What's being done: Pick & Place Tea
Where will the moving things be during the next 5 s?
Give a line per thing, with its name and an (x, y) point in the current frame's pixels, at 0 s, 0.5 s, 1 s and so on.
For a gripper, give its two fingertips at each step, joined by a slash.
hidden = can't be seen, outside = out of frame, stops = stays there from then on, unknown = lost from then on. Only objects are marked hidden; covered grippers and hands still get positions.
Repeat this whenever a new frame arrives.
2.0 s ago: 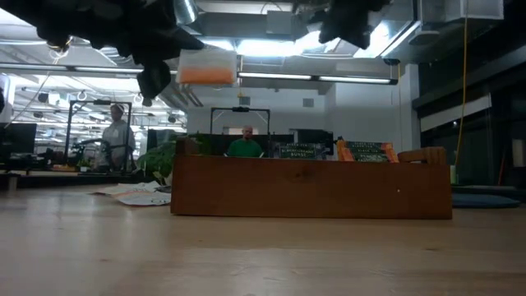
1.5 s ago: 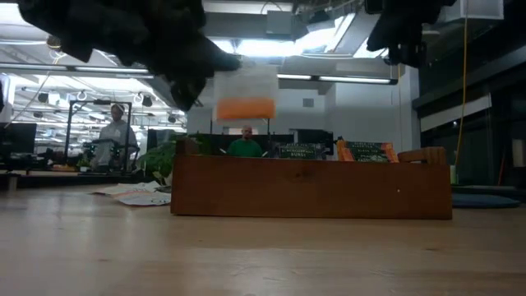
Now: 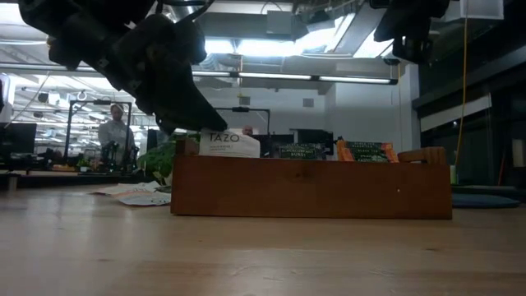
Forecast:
robot's left gripper: (225, 132)/(225, 129) (233, 98)/(234, 93) (205, 132)/(207, 130) (205, 139)/(205, 139) (196, 172)/(196, 172) (189, 198)/(189, 198) (189, 199)/(189, 199) (195, 197)/(195, 197) (197, 195)/(197, 195) (197, 189)/(197, 189) (215, 125)/(215, 125)
robot's right gripper: (376, 40)/(376, 41) (376, 38)/(376, 43) (340, 12)/(340, 16) (305, 81)/(307, 84) (276, 126)/(282, 136) (247, 130)/(255, 142) (250, 160)/(260, 172) (244, 178)/(256, 190) (236, 180)/(244, 190) (243, 185)/(244, 186) (250, 148)/(250, 148)

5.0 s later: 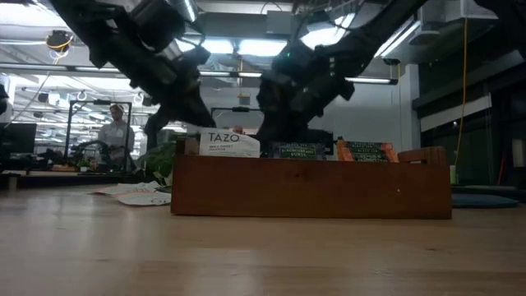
dark blackcurrant tea packet: hidden (225, 118) (217, 89) (218, 83) (229, 53) (241, 22) (245, 8) (257, 6) (263, 7) (273, 21) (278, 26)
robot's left gripper: (215, 125)/(215, 125) (218, 102)/(223, 91) (219, 94)/(222, 77) (226, 78)/(226, 77) (235, 62)/(235, 61) (235, 17)/(235, 16) (241, 5)/(241, 4) (255, 2)/(255, 2) (257, 8)/(257, 7) (259, 22)/(259, 15) (262, 29)/(262, 14)
robot's right gripper: (250, 148)/(250, 148) (249, 115)/(249, 115) (237, 82)/(237, 83) (238, 80)/(238, 83) (258, 76)/(259, 89) (260, 22)/(261, 38) (256, 6)/(256, 22) (256, 12)/(257, 22) (257, 15)/(257, 16) (271, 25)/(271, 25) (296, 34)/(296, 34)

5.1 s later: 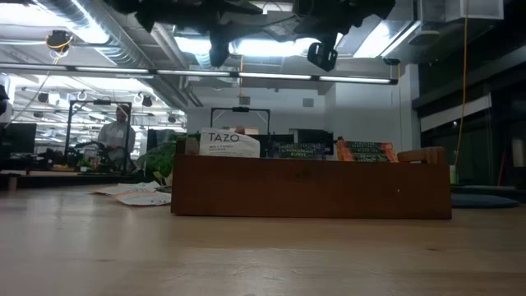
dark blackcurrant tea packet: (279, 27) (275, 20) (275, 26) (275, 31) (276, 35) (277, 28) (278, 25) (279, 26) (283, 27) (295, 30) (302, 60)
robot's left gripper: (262, 28)/(262, 12) (262, 25)/(262, 7) (268, 32)/(269, 26) (266, 38)/(266, 37) (258, 44)/(258, 43) (254, 30)/(254, 29) (254, 30)/(254, 29) (256, 36)/(256, 30) (250, 55)/(251, 47) (241, 56)/(241, 49) (227, 29)/(226, 20)
robot's right gripper: (297, 33)/(297, 33) (288, 25)/(288, 25) (288, 24)/(287, 25) (291, 41)/(291, 47) (287, 30)/(287, 50) (273, 31)/(276, 48) (269, 22)/(270, 34) (272, 19)/(272, 20) (295, 19)/(295, 20) (304, 19)/(304, 19) (308, 51)/(308, 51)

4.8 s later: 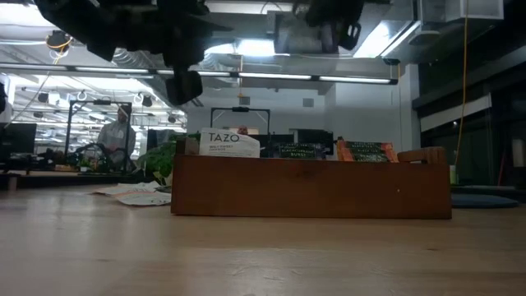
dark blackcurrant tea packet: (303, 34) (299, 100) (305, 136) (303, 147) (298, 150) (298, 163) (299, 171) stops
white and orange Tazo tea packet: (146, 198) (146, 198) (146, 198) (146, 198) (146, 198) (146, 198) (146, 198) (146, 198) (153, 197) (170, 194) (185, 191)
robot's left gripper: (232, 38)/(232, 30) (223, 21)/(222, 12) (220, 17)/(219, 8) (220, 17)/(219, 8) (221, 18)/(220, 8) (221, 18)/(220, 9) (181, 80)/(181, 71) (142, 158)/(142, 155) (123, 195)/(124, 194) (157, 196)/(160, 195) (184, 186)/(188, 184)
robot's right gripper: (310, 25)/(310, 25) (303, 83)/(303, 83) (305, 121)/(305, 122) (299, 130)/(299, 130) (299, 130)/(299, 130) (299, 127)/(299, 132) (295, 115)/(297, 122) (267, 63)/(269, 73) (262, 53)/(264, 64) (267, 78)/(269, 87) (257, 113)/(262, 120)

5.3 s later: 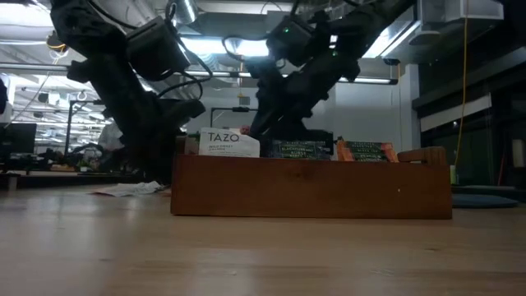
white and orange Tazo tea packet: (184, 191) (185, 190) (184, 189) (182, 188) (182, 188) (182, 188) (182, 188) (182, 188) (204, 167) (233, 134) (235, 115)
robot's left gripper: (179, 190)/(183, 188) (183, 197)/(183, 197) (192, 200)/(192, 200) (203, 208)/(203, 208) (202, 209)/(203, 208) (202, 209)/(203, 208) (203, 208)/(203, 208) (206, 206)/(206, 206) (211, 177)/(212, 177) (216, 89)/(217, 87) (206, 92)/(210, 77)
robot's right gripper: (245, 143)/(251, 150) (238, 152)/(244, 159) (245, 161)/(251, 166) (263, 178)/(270, 182) (255, 182)/(262, 188) (257, 183)/(263, 189) (257, 182)/(263, 189) (257, 192)/(257, 193) (256, 170)/(257, 170) (256, 121)/(256, 122) (254, 101)/(254, 101)

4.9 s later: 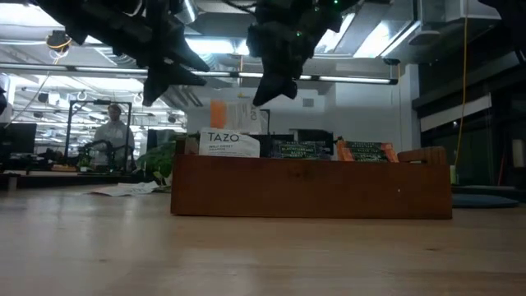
white and orange Tazo tea packet: (236, 117) (231, 108) (223, 100) (218, 95) (228, 72) (240, 44) (253, 16) (262, 7) (265, 9) (273, 22) (280, 45)
robot's left gripper: (206, 86)/(209, 74) (204, 106)/(210, 88) (206, 111)/(211, 92) (212, 95)/(214, 88) (213, 93)/(213, 92) (236, 39)/(236, 38) (244, 11)/(244, 11) (254, 8)/(254, 7) (254, 8)/(254, 6) (253, 23)/(252, 9) (244, 32)/(243, 17)
robot's right gripper: (256, 104)/(256, 104) (253, 98)/(253, 98) (246, 91)/(246, 91) (242, 88)/(242, 88) (245, 66)/(246, 73) (284, 30)/(283, 46) outside/(275, 13) outside/(275, 8) outside (285, 8)/(285, 8) (295, 35)/(295, 35)

